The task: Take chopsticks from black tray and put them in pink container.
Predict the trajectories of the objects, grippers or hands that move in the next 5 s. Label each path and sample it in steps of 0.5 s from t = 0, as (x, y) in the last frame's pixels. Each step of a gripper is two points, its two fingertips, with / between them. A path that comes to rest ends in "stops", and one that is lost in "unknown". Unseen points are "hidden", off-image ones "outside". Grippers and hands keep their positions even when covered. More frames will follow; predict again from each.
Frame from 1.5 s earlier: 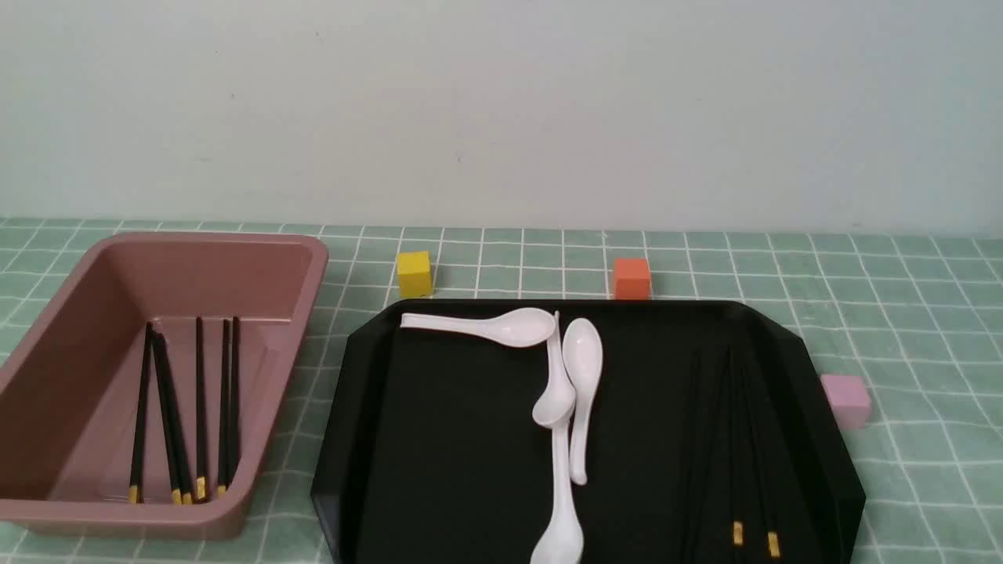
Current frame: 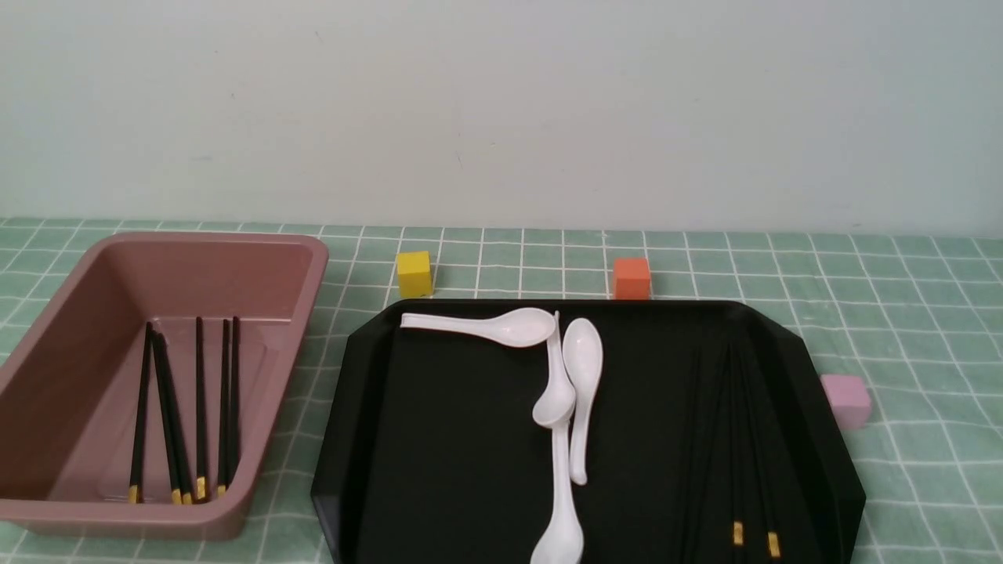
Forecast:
black chopstick: (693, 456) (693, 456) (693, 456) (693, 456) (693, 456) (693, 456) (693, 456) (693, 456) (690, 473) (636, 290) (241, 272)
robot's right gripper: outside outside outside outside (713, 522)/(740, 522) (669, 523)/(721, 528) (667, 531)/(712, 536) (683, 543)/(707, 543) (703, 553)/(720, 552) (656, 380)/(673, 380) (205, 385)/(223, 381)

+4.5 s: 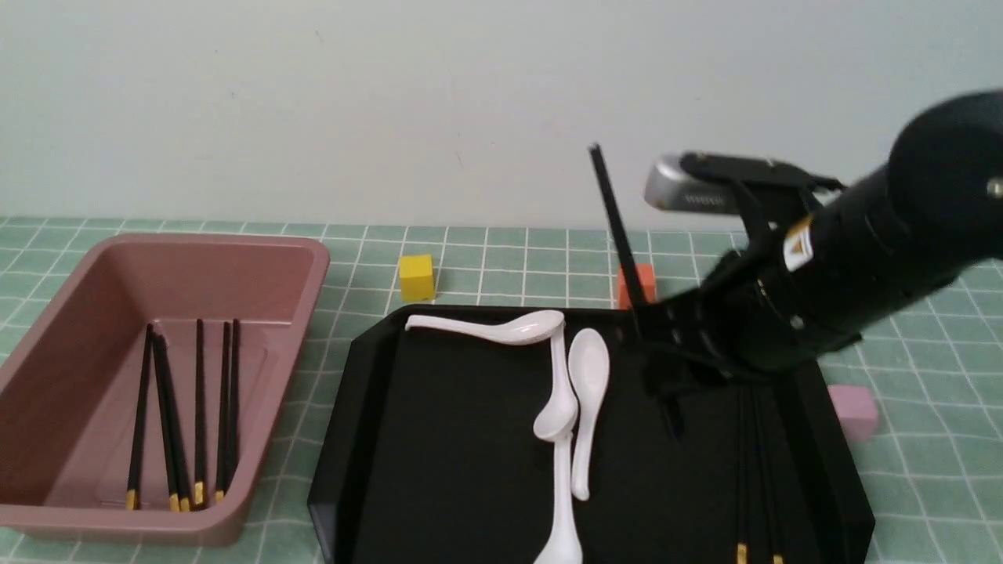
black chopstick: (636, 290) (241, 272) (206, 371) (196, 409) stops
robot's right gripper: (656, 380)/(673, 380) (205, 385)/(223, 381) (145, 427)/(189, 420) (350, 324)/(354, 323) (760, 219)/(760, 219) (940, 529)/(940, 528) (932, 562)/(934, 559) (938, 562)/(941, 560) outside outside outside

